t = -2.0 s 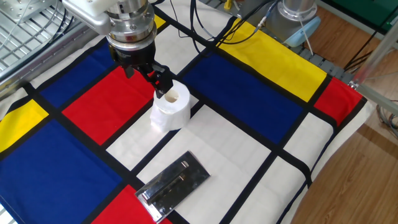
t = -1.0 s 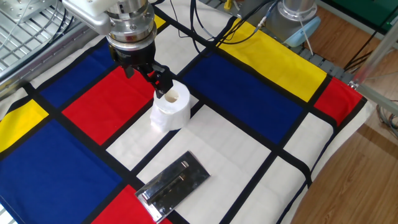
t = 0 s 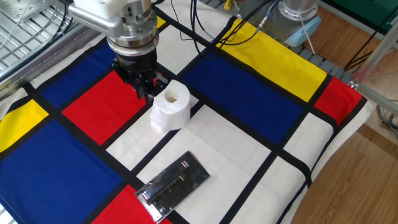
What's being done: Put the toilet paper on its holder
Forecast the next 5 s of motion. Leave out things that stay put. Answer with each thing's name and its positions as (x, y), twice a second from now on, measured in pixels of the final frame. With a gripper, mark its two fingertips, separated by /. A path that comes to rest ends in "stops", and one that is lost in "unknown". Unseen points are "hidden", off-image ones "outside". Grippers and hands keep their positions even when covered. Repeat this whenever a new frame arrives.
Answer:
black two-finger gripper: (141, 98)/(149, 103) (139, 97)/(154, 104) (140, 97)/(162, 107) (143, 96)/(165, 106) (146, 95)/(167, 103) (147, 93)/(168, 101) (146, 88)/(167, 96) (146, 87)/(167, 95) (145, 89)/(167, 96) stops

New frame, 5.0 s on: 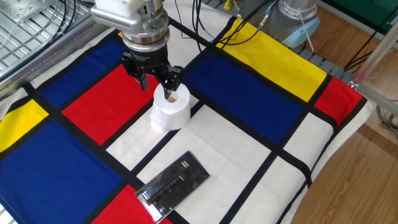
black two-finger gripper: (144, 90)/(167, 98) (138, 85)/(172, 97) (137, 85)/(171, 97) (132, 82)/(167, 91) (128, 78)/(164, 85) (133, 74)/(168, 81) (138, 73)/(173, 79) (139, 76)/(173, 81) (135, 86)/(169, 90) (131, 96)/(165, 100) (132, 99)/(165, 101)

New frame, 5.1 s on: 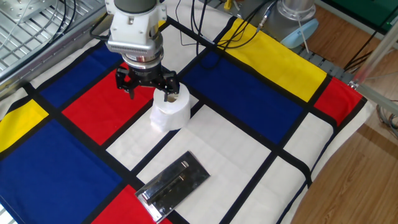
black two-finger gripper: (132, 99)/(165, 101) (133, 97)/(167, 100) (134, 98)/(168, 101) (135, 100)/(168, 102) (133, 101)/(166, 103) (129, 104)/(162, 105) (130, 107)/(159, 107) (133, 108)/(159, 107) (136, 107)/(160, 106) stops

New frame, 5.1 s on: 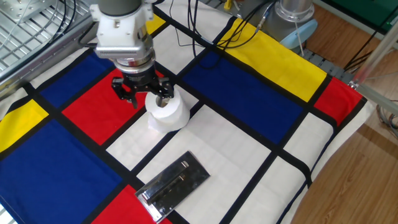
white toilet paper roll: (167, 108) (163, 112) (160, 115) (160, 118) (161, 119) (161, 120) (160, 121) (158, 123) stops
black two-finger gripper: (136, 109)/(159, 108) (128, 115)/(152, 112) (124, 121)/(148, 117) (126, 124)/(149, 121) (132, 124)/(147, 122) (137, 124)/(144, 123) (138, 127)/(142, 126) (135, 131)/(139, 130) (132, 130)/(136, 129) (130, 133)/(134, 132) (127, 135)/(131, 136)

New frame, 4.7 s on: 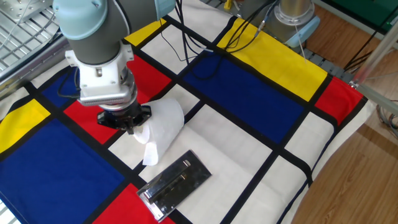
white toilet paper roll: (157, 124) (156, 125) (155, 127) (152, 127) stops
black two-finger gripper: (129, 134)/(133, 134) (126, 136)/(129, 137) (125, 139)/(129, 140) (123, 139)/(127, 140) (118, 139)/(121, 139) (110, 136)/(114, 137) (105, 132)/(109, 133) (103, 131)/(108, 132) (99, 128)/(111, 132) (96, 126)/(113, 132) (95, 127)/(114, 135)

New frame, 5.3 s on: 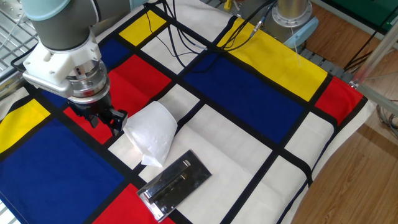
black two-finger gripper: (94, 128)/(115, 136) (94, 129)/(113, 137) (94, 129)/(112, 138) (94, 130)/(112, 139) (94, 130)/(111, 140) (98, 127)/(116, 137) (103, 123)/(121, 133) (105, 122)/(125, 132) (105, 121)/(127, 132) (106, 118)/(132, 131) (111, 117)/(139, 133)

